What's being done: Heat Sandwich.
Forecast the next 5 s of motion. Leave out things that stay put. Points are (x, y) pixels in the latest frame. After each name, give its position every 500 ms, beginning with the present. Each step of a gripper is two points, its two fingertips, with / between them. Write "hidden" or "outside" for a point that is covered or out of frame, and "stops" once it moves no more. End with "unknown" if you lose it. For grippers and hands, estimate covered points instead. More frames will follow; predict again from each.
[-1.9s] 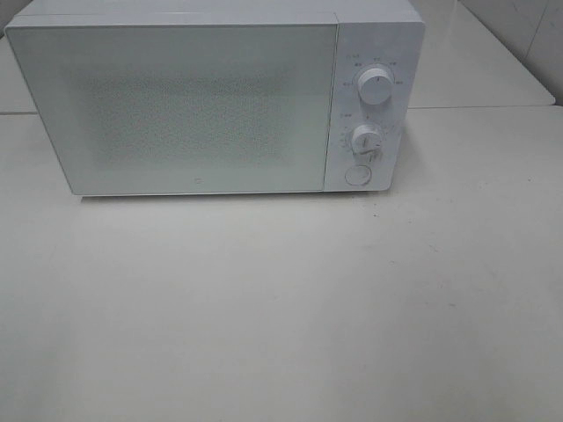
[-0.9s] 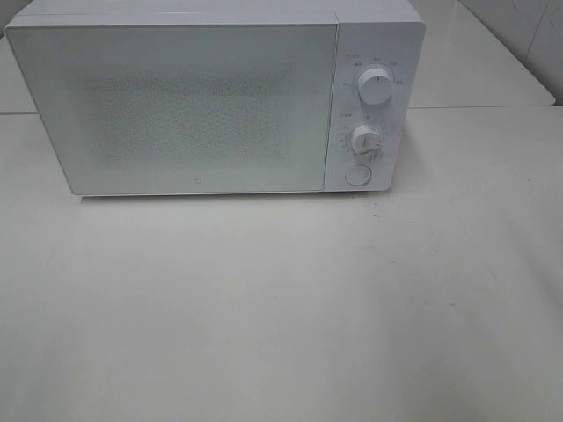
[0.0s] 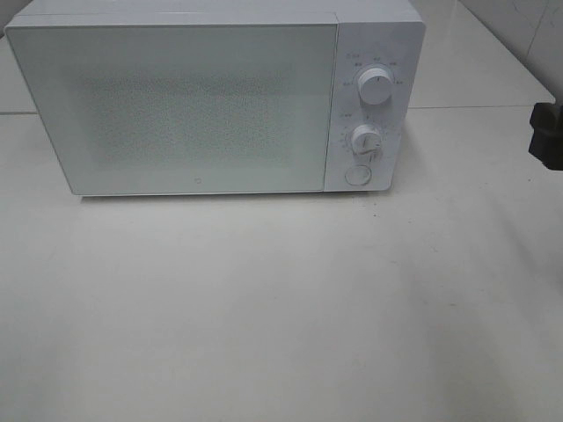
black robot gripper: (537, 108)/(544, 107) (478, 132)/(485, 131) (420, 156)/(427, 156) (379, 168)/(386, 168) (357, 172)/(364, 173) (369, 172)/(374, 176) (383, 177)/(384, 183) (384, 183)/(385, 189) (387, 191)/(388, 196) (375, 186)/(375, 192) (367, 178)/(367, 183)

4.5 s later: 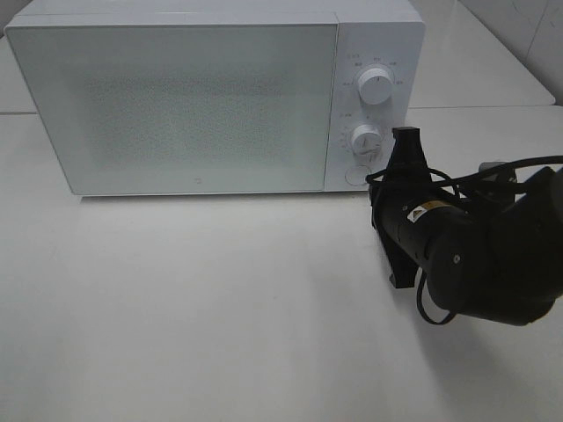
white microwave door: (186, 111) (186, 111) (186, 111) (186, 111) (183, 118) (167, 151) (120, 188) (91, 205) stops
black robot gripper: (375, 186)/(375, 192) (367, 178)/(367, 183) (364, 176)/(364, 181) (361, 174)/(361, 179) (358, 173)/(358, 178) (355, 173)/(355, 178) (355, 173)/(355, 178) (356, 172)/(356, 176) (356, 171)/(356, 176) (360, 176)/(361, 181) (357, 192)/(359, 197)

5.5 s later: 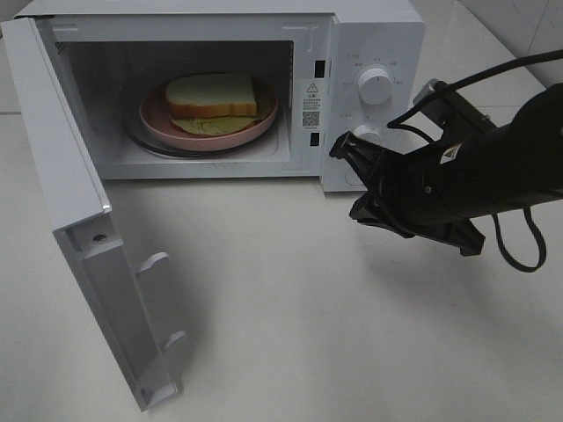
black robot gripper: (352, 212)/(355, 216) (350, 229)/(354, 231) (369, 235)/(368, 228) (389, 242)/(383, 225) (410, 253)/(393, 210) (408, 267)/(397, 186) (406, 258)/(390, 178) (335, 221)/(327, 155) (283, 197)/(278, 141) (253, 185)/(249, 131) (229, 176)/(226, 125)

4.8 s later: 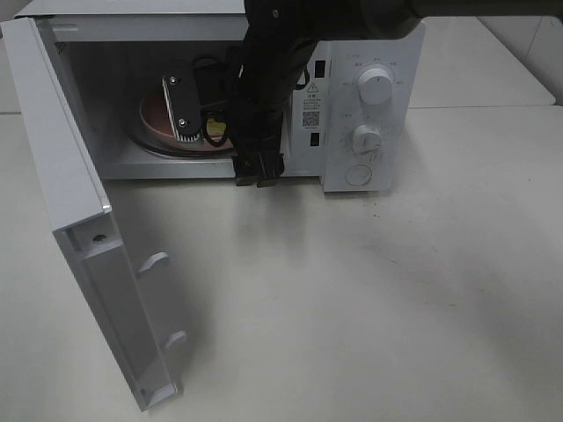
pink plate with sandwich: (209, 113) (209, 113) (209, 113) (210, 113) (214, 113) (218, 117) (217, 126) (215, 120) (211, 117) (208, 123) (224, 139)
black robot gripper: (238, 180)/(234, 127) (220, 172)/(218, 122) (218, 168)/(217, 121) (219, 157)/(218, 133) (219, 151)/(218, 143) (222, 156)/(221, 148) (228, 166)/(227, 157) (229, 162)/(227, 154) (231, 161)/(230, 153) (242, 167)/(240, 159) (270, 182)/(268, 174)

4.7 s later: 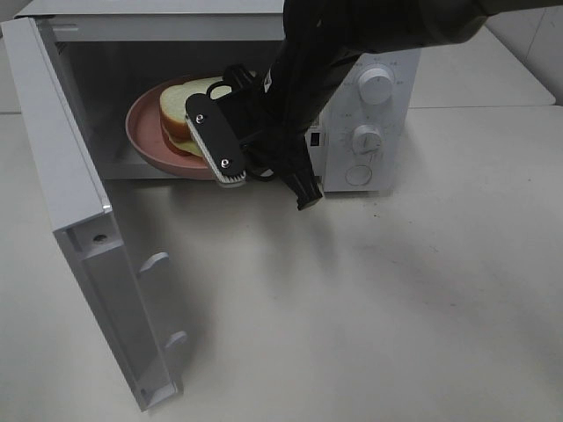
pink plate with sandwich: (207, 127) (236, 147) (266, 166) (296, 179) (342, 196) (407, 194) (484, 185) (539, 187) (561, 208) (561, 224) hidden
black robot gripper: (248, 171)/(246, 163) (285, 189)/(283, 181) (322, 208)/(319, 199) (361, 222)/(358, 213) (422, 242)/(419, 234) (495, 240)/(492, 231) (552, 237)/(549, 228) (561, 236)/(561, 228) (561, 239)/(561, 230) (561, 255)/(560, 247) (561, 256)/(560, 248)

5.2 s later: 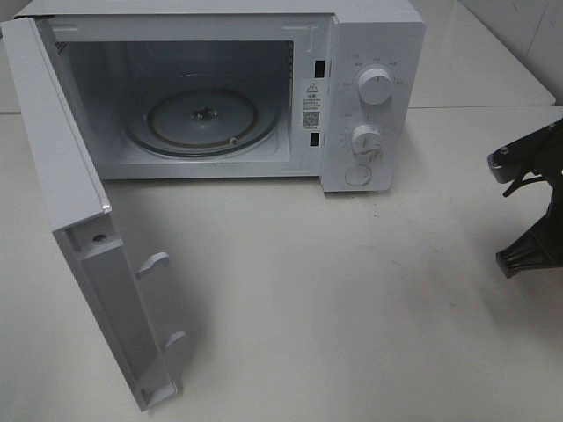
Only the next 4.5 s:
black robot gripper: (561, 257)/(560, 248) (556, 261)/(555, 253) (545, 270)/(546, 261) (537, 281)/(545, 261) (526, 280)/(544, 255) (510, 266)/(538, 252) (494, 253)/(532, 249) (523, 248)/(554, 244) outside outside

